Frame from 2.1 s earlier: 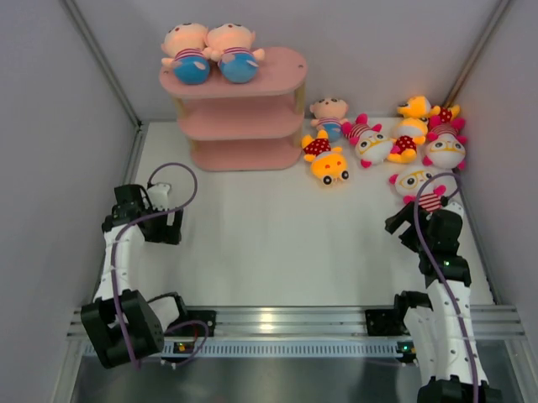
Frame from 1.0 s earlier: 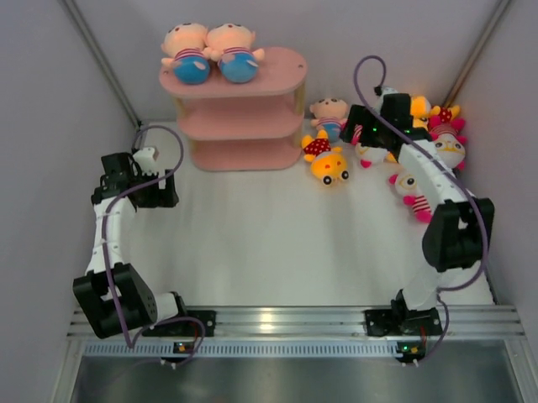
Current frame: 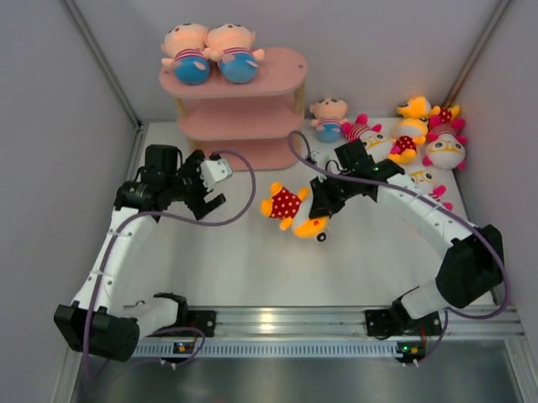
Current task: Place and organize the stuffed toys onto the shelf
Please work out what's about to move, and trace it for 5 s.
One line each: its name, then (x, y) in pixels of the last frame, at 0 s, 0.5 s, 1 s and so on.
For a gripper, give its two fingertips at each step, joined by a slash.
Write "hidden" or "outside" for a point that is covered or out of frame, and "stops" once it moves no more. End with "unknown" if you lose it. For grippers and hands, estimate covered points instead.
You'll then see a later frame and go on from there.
yellow frog plush in red dotted dress: (296, 212) (266, 229) (251, 224) (246, 225) (241, 223) (232, 213) (213, 172) (209, 138) (204, 112) (203, 106) (203, 105)
robot's left gripper: (205, 177)/(218, 205) (213, 222)/(203, 246) (220, 228)/(208, 251) (217, 228)/(208, 245) (218, 234)/(213, 243) (212, 229)/(212, 230) (203, 188)/(203, 188) (199, 153)/(199, 153) (206, 131)/(206, 131) (211, 122)/(211, 123) (203, 111)/(219, 133)
robot's right gripper: (311, 216)/(312, 215) (278, 227)/(279, 225) (262, 219)/(263, 218) (260, 226)/(260, 225) (253, 220)/(253, 218) (249, 221)/(256, 204) (292, 182)/(311, 170) (304, 189)/(326, 177) (315, 190)/(338, 179) (320, 191)/(343, 180) (321, 191)/(346, 181)

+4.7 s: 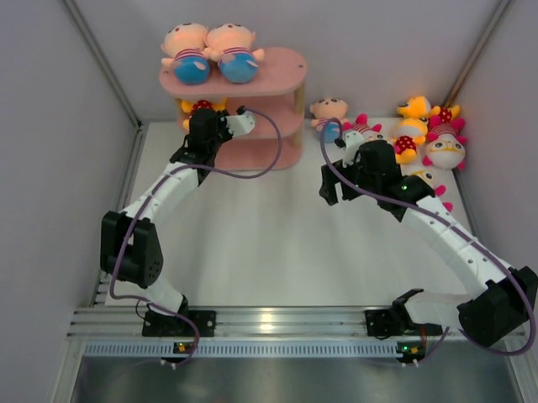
yellow frog plush in red dotted dress: (408, 139) (408, 139) (408, 139) (408, 139) (407, 139) (385, 118) (283, 157) (240, 157) (243, 157) (250, 148) (257, 131)
robot's left gripper: (209, 120)/(212, 124) (201, 113)/(218, 138) (179, 159)/(199, 185) (182, 188)/(202, 212) (188, 182)/(208, 206) (208, 168)/(223, 197) (221, 170)/(228, 206) (223, 183)/(226, 217) (223, 192)/(223, 192) (233, 166)/(233, 166) (243, 141)/(243, 141)
robot's right gripper: (321, 191)/(345, 181) (322, 192)/(346, 182) (392, 148)/(418, 158) (399, 148)/(418, 161) (405, 144)/(406, 145) (418, 117)/(419, 118) (279, 170)/(280, 171) (239, 168)/(239, 169) (232, 173)/(233, 174) (262, 167)/(275, 174) (352, 155)/(370, 164)

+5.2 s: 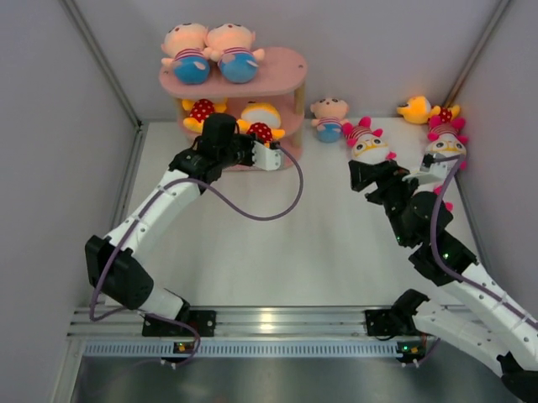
yellow frog plush in red dotted dress: (260, 125) (235, 105) (235, 105) (239, 106) (242, 107) stops
yellow frog plush in red dotted dress: (427, 111) (427, 111) (427, 111) (427, 111) (427, 111) (427, 110) (425, 108) (419, 100) (333, 147) (279, 250) (276, 242)
pink and white plush with glasses: (446, 144) (446, 144) (446, 144) (446, 144) (446, 144) (446, 144) (445, 146) (444, 155) stops
robot's left gripper: (249, 140)/(249, 140) (224, 120)/(224, 120) (224, 122)/(224, 122) (218, 112)/(225, 130) (209, 110)/(221, 139) (199, 125)/(218, 152) (199, 131)/(218, 157) (206, 135)/(223, 161) (217, 158)/(230, 187) (239, 188)/(234, 218) (263, 194)/(256, 217)
robot's right gripper: (354, 160)/(375, 168) (356, 164)/(379, 172) (350, 166)/(374, 173) (362, 161)/(390, 172) (433, 107)/(455, 126) (415, 106)/(424, 124) (413, 111)/(413, 112) (406, 111)/(407, 112) (313, 179)/(314, 179) (288, 255)/(288, 254) (282, 248)/(282, 247)

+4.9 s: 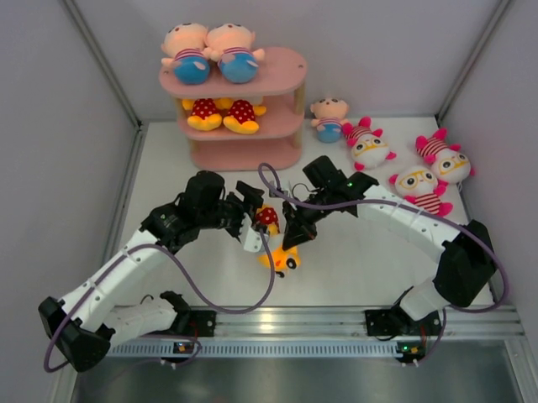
yellow frog plush in red dotted dress: (276, 242) (274, 238) (270, 227) (260, 194) (271, 183) (269, 181) (284, 175) (298, 162) (280, 127) (278, 127) (280, 115)
robot's left gripper: (264, 193)/(257, 218) (259, 202)/(259, 203) (248, 203)/(248, 203) (234, 211)/(234, 211) (245, 205)/(245, 205) (247, 205)/(247, 205) (248, 203)/(250, 203) (209, 200)/(226, 210) (195, 209)/(211, 216) stops
robot's right gripper: (282, 248)/(282, 247) (282, 247)/(282, 247) (290, 224)/(296, 214) (301, 206)/(316, 192) (252, 241)/(266, 213) (246, 219)/(263, 195) (255, 194)/(255, 193) (301, 170)/(302, 169) (280, 144)/(280, 142) (278, 142)/(278, 141) (280, 133)/(280, 131)

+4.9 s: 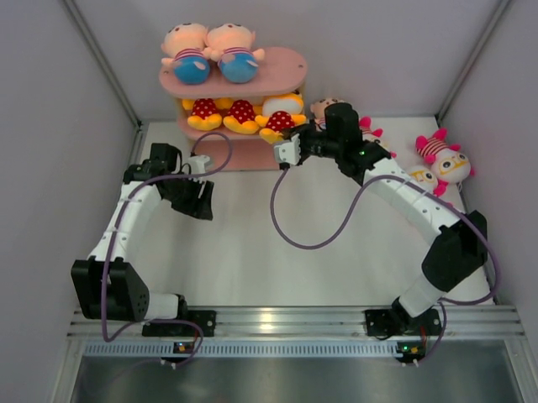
yellow frog plush in red dotted dress: (281, 116) (277, 113) (275, 111) (276, 104) (281, 101) (280, 103) stops
robot's left gripper: (197, 212)/(212, 218) (197, 212)/(212, 217) (198, 212)/(212, 217) (198, 212)/(212, 217) (197, 211)/(212, 217) (196, 210)/(211, 216) (196, 211)/(210, 217) (192, 225)/(205, 230) (175, 223)/(191, 227) (173, 223)/(188, 226) (171, 222)/(186, 225)
robot's right gripper: (280, 133)/(280, 132) (274, 134)/(273, 133) (271, 129)/(271, 128) (275, 121)/(274, 120) (282, 117)/(280, 112) (281, 123)/(279, 117) (287, 137)/(287, 103) (338, 101)/(362, 66) (322, 137)/(339, 121) (323, 134)/(336, 122) (333, 130)/(334, 130)

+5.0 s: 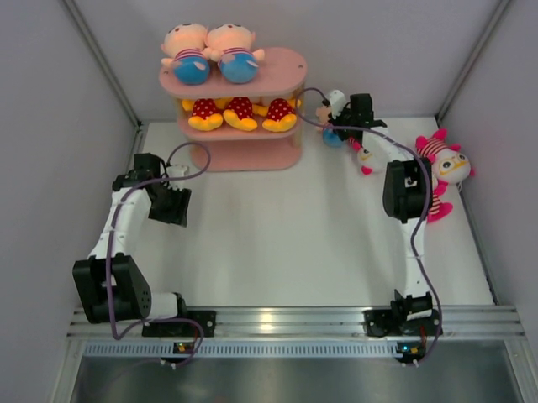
boy doll with blue pants: (335, 123) (358, 23) (293, 24) (280, 41) (277, 50) (280, 50) stops
pink and white plush with glasses: (371, 150) (375, 153) (375, 153) (375, 153) (375, 153) (375, 153) (375, 153) (361, 161) (288, 202) (241, 221) (236, 227)
robot's left gripper: (171, 221)/(186, 225) (171, 216)/(187, 220) (172, 216)/(188, 221) (172, 216)/(188, 221) (174, 216)/(189, 221) (174, 216)/(190, 220) (175, 216)/(190, 221) (180, 215)/(194, 221) (182, 199)/(192, 224) (201, 217)/(201, 246) (206, 222)/(204, 245)
robot's right gripper: (334, 131)/(335, 130) (359, 37)/(360, 36) (288, 49)/(289, 48) (276, 68)/(284, 59) (268, 72)/(294, 47) (346, 58)/(383, 46) (380, 147)/(402, 158) (372, 159)/(374, 159) (298, 187)/(300, 186) (242, 207)/(243, 205) (235, 213)/(235, 211)

